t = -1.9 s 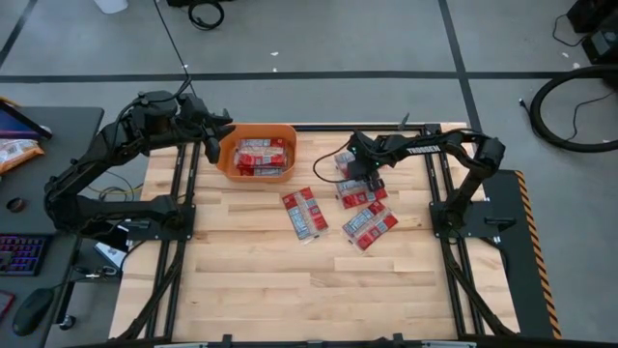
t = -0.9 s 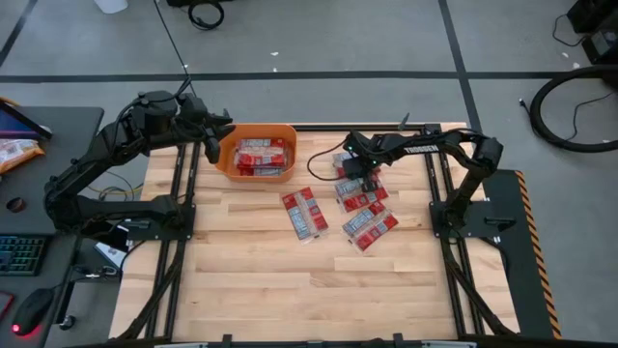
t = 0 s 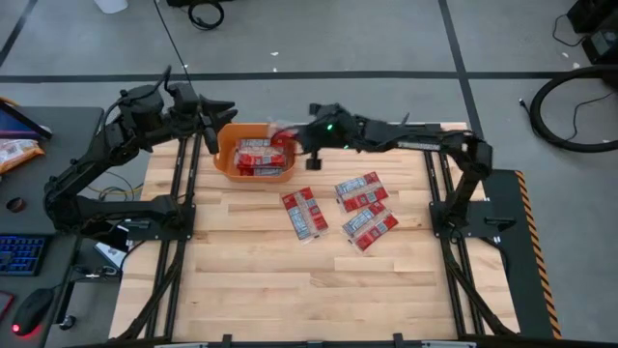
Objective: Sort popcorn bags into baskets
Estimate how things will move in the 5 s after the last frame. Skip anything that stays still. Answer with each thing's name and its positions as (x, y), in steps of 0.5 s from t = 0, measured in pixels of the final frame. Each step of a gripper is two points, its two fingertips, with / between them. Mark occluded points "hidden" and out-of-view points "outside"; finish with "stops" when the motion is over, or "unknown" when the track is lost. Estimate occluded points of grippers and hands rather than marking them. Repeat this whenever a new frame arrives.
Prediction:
red popcorn bag: (288, 135) (251, 141) (255, 152) stops
red popcorn bag: (370, 225) (370, 225) (370, 225) (370, 225) (370, 225) (370, 225) (370, 225) (370, 225) (368, 224) (365, 219) (339, 219)
robot's left gripper: (235, 104)/(238, 110) (235, 103)/(238, 109) (238, 115)/(241, 121) (238, 116)/(241, 122) (238, 112)/(241, 118) (236, 117)/(240, 123) stops
robot's right gripper: (292, 138)/(292, 138) (254, 144)/(254, 144) (257, 155)/(257, 151) (265, 149)/(265, 144) (323, 185)/(323, 180) (351, 205)/(351, 201) (365, 220)/(363, 212) (381, 240)/(378, 233) (377, 239)/(374, 232) (370, 235)/(370, 234) (343, 214)/(343, 214)

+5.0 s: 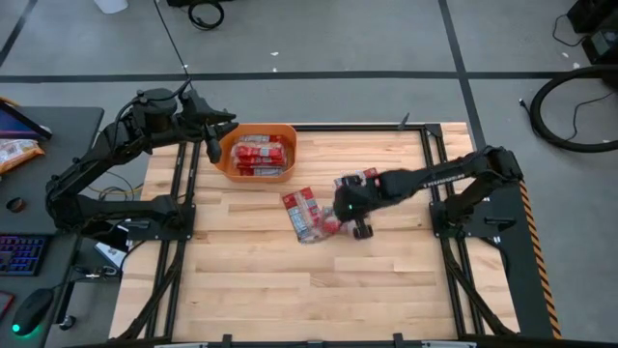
red popcorn bag: (339, 219) (345, 223) (346, 223) (347, 223) (348, 222) (339, 216) (317, 196) (293, 164) (275, 154) (260, 150) (258, 149)
robot's left gripper: (236, 116)/(239, 124) (236, 117)/(239, 124) (236, 118)/(239, 125) (236, 118)/(239, 125) (236, 119)/(239, 126) (236, 119)/(239, 126) (236, 141)/(238, 148) (238, 126)/(241, 133) (237, 104)/(239, 111) (236, 100)/(239, 107) (237, 105)/(240, 112)
robot's right gripper: (343, 214)/(343, 214) (336, 214)/(335, 209) (348, 245)/(345, 233) (347, 243)/(345, 230) (352, 235)/(352, 233) (345, 227)/(345, 226) (325, 204)/(325, 204) (305, 170)/(305, 170) (267, 154)/(267, 154) (258, 150)/(258, 148) (268, 141)/(269, 133)

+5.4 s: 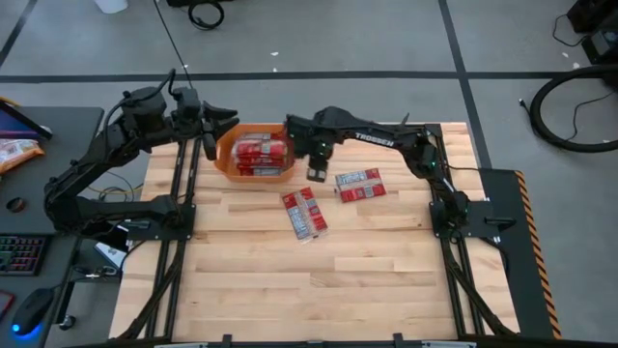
red popcorn bag: (359, 186) (359, 186) (359, 186) (359, 186) (354, 186) (348, 187) (329, 169) (300, 143) (275, 138) (264, 143) (262, 148)
robot's right gripper: (315, 167)/(316, 160) (343, 185)/(344, 178) (362, 201)/(362, 194) (362, 204)/(360, 194) (362, 202)/(361, 195) (356, 197)/(356, 197) (330, 182)/(330, 182) (309, 141)/(309, 141) (277, 135)/(277, 134) (274, 141)/(274, 141) (268, 138)/(269, 134)

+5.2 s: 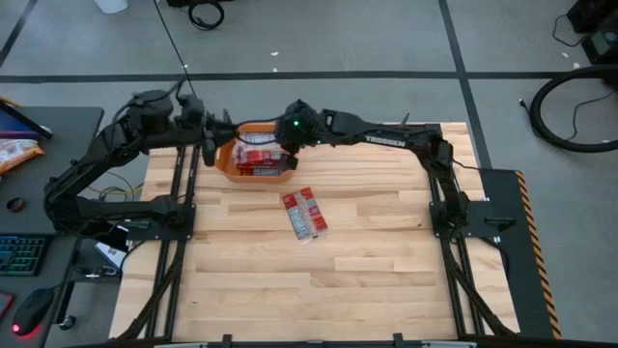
robot's left gripper: (238, 125)/(241, 130) (241, 168)/(242, 174) (282, 193)/(282, 200) (303, 221)/(302, 228) (312, 215)/(315, 220) (301, 212)/(307, 214) (308, 219)/(307, 226) (323, 214)/(327, 220) (323, 211)/(331, 222) (315, 216)/(322, 225) (316, 218)/(316, 218)
robot's right gripper: (276, 143)/(277, 139) (321, 134)/(322, 130) (358, 119)/(360, 114) (383, 129)/(385, 124) (392, 150)/(393, 144) (395, 156)/(396, 150) (396, 164)/(397, 159) (397, 163)/(397, 158) (395, 169)/(395, 163) (398, 164)/(399, 158) (400, 162)/(400, 156)

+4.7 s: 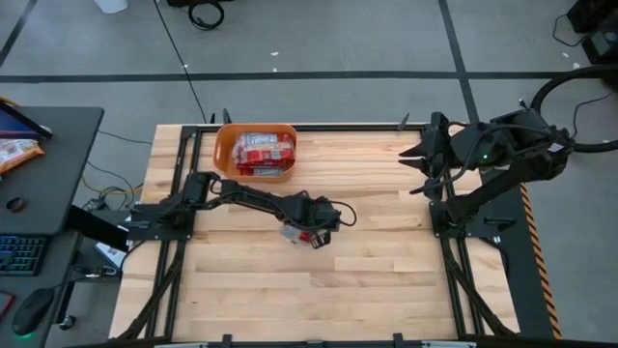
red popcorn bag: (302, 223) (308, 217) (311, 208) (293, 163) (275, 130) (261, 140) stops
robot's left gripper: (314, 218)/(317, 223) (325, 216)/(325, 216) (326, 207)/(326, 207) (315, 177)/(315, 177) (283, 128)/(283, 128) (266, 144)/(266, 144) (261, 143)/(261, 148) (258, 154)/(260, 159) (250, 155)/(253, 159) (240, 159)/(242, 162) (237, 158)/(239, 160)
robot's right gripper: (400, 162)/(400, 157) (400, 162)/(400, 156) (400, 158)/(400, 153) (400, 157)/(400, 151) (396, 154)/(397, 149) (390, 150)/(392, 145) (383, 149)/(384, 145) (395, 150)/(395, 149) (396, 156)/(396, 156) (406, 159)/(406, 159) (414, 157)/(414, 157)

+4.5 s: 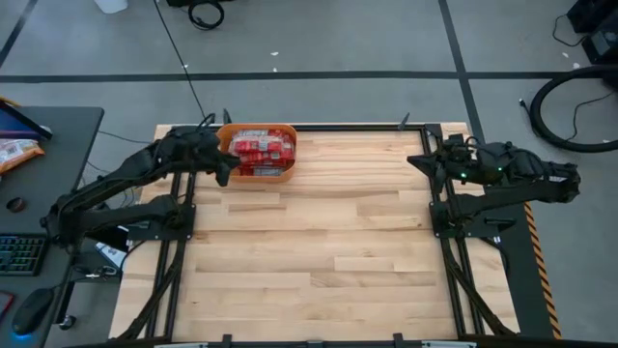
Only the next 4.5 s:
robot's left gripper: (240, 159)/(242, 162) (237, 158)/(239, 160) (239, 169)/(240, 169) (242, 180)/(243, 181) (242, 182)/(244, 184) (242, 178)/(244, 184) (242, 177)/(244, 182) (242, 173)/(243, 175) (242, 180)/(244, 181) (242, 180)/(244, 182)
robot's right gripper: (406, 159)/(406, 159) (414, 157)/(414, 157) (406, 166)/(406, 166) (395, 173)/(395, 173) (389, 179)/(389, 178) (388, 182)/(388, 181) (400, 159)/(400, 158) (400, 159)/(400, 158) (399, 159)/(400, 159) (393, 170)/(394, 169)

